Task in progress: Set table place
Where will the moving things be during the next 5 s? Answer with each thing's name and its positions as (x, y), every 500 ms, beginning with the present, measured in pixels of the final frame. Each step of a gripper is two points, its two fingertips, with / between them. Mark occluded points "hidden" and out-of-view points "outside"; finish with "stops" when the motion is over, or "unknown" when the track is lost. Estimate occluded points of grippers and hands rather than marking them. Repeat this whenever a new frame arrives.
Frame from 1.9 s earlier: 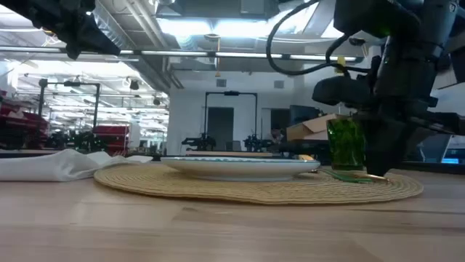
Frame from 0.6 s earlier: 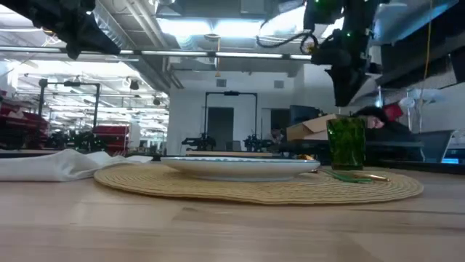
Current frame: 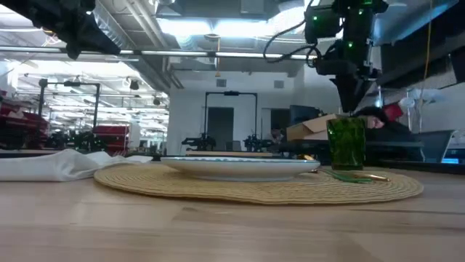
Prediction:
green textured drinking glass: (347, 143) (348, 143) (350, 143) (344, 140) (334, 136) (336, 137) (336, 139) stops
right gripper: (345, 112)/(352, 111) (347, 122)/(353, 122) (343, 122)/(348, 122) (335, 118)/(338, 118) (326, 112)/(330, 112) (327, 114)/(331, 114) (326, 117)/(329, 117) stops

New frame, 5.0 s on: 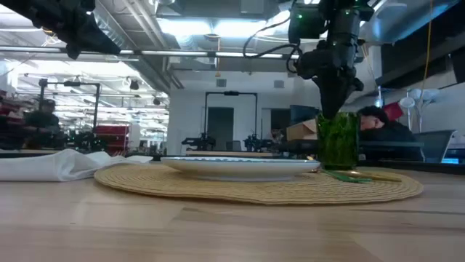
green textured drinking glass: (338, 140) (338, 140) (338, 140) (338, 140) (338, 140) (328, 143) (312, 148) stops
right gripper: (326, 119)/(331, 119) (318, 113)/(322, 111) (307, 113)/(315, 111) (314, 140)/(320, 138) (321, 152)/(327, 150) (324, 162)/(330, 160) (320, 165)/(326, 163) (318, 150)/(323, 148) (328, 124)/(332, 124) (322, 122)/(325, 122) (320, 117)/(323, 117)

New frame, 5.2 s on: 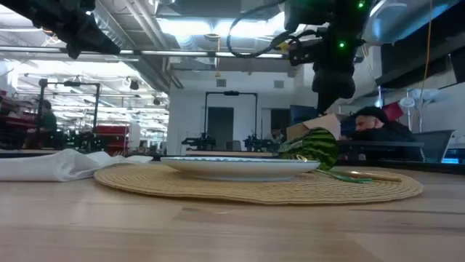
green textured drinking glass: (310, 149) (310, 149) (310, 149) (310, 149) (310, 149) (310, 149) (310, 149) (310, 149) (308, 144) (311, 124) (341, 116)
right gripper: (319, 114)/(323, 114) (323, 121)/(328, 120) (319, 121)/(329, 119) (312, 121)/(330, 121) (307, 121)/(327, 122) (317, 118)/(334, 113) (326, 136)/(341, 133) (325, 143)/(339, 144) (324, 134)/(331, 135) (330, 109)/(334, 108) (359, 99)/(362, 97)

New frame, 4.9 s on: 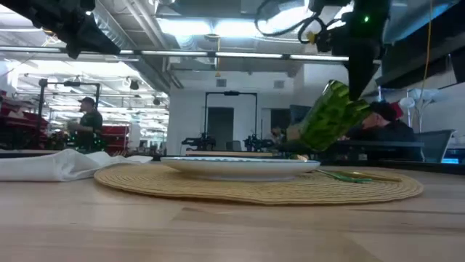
green textured drinking glass: (333, 116) (372, 117) (383, 127) (384, 133) (380, 134) (374, 136) (369, 137) (365, 138) (361, 139) (357, 139) (351, 140)
right gripper: (352, 100)/(355, 99) (387, 92)/(391, 91) (389, 104)/(393, 102) (385, 114)/(391, 112) (381, 119)/(387, 117) (377, 120)/(383, 118) (380, 120)/(386, 118) (388, 120)/(394, 118) (391, 121)/(397, 119) (387, 123)/(393, 121) (380, 124)/(387, 123)

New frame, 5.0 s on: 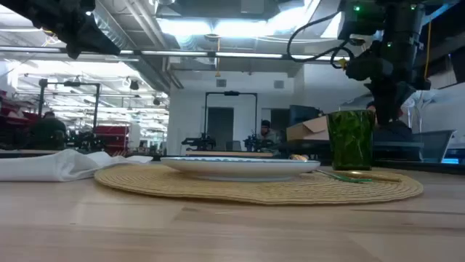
green textured drinking glass: (351, 140) (347, 140) (345, 140) (341, 140) stops
left gripper: (119, 52)/(116, 53) (119, 52)/(116, 53) (119, 52)/(116, 53) (119, 52)/(116, 53) (119, 52)/(116, 53) (119, 51)/(117, 52) (124, 41)/(121, 44) (137, 24)/(134, 27) (129, 29)/(127, 32) (122, 34)/(120, 37) (122, 37)/(120, 40)
right gripper: (380, 124)/(387, 123) (376, 125)/(382, 124) (373, 128)/(379, 127) (368, 128)/(374, 127) (365, 128)/(371, 127) (365, 124)/(371, 123) (362, 99)/(367, 98) (347, 70)/(351, 72) (347, 56)/(349, 59) (346, 42)/(348, 45) (354, 67)/(356, 70)

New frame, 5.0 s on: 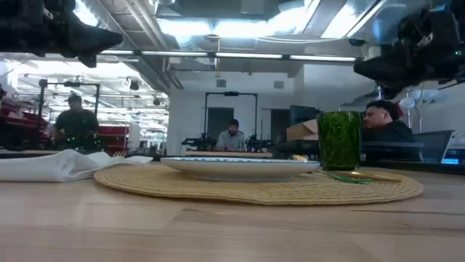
left gripper: (122, 37)/(120, 40) (120, 44)/(118, 47) (123, 50)/(121, 53) (124, 56)/(122, 59) (124, 62)/(122, 64) (124, 62)/(122, 64) (124, 62)/(122, 64) (124, 62)/(121, 64) (124, 59)/(121, 61) (124, 55)/(121, 58) (124, 54)/(121, 57)
right gripper: (354, 67)/(356, 70) (355, 76)/(357, 79) (356, 86)/(358, 89) (358, 86)/(360, 89) (360, 80)/(362, 83) (363, 74)/(365, 76) (367, 67)/(369, 70) (371, 60)/(373, 63) stops

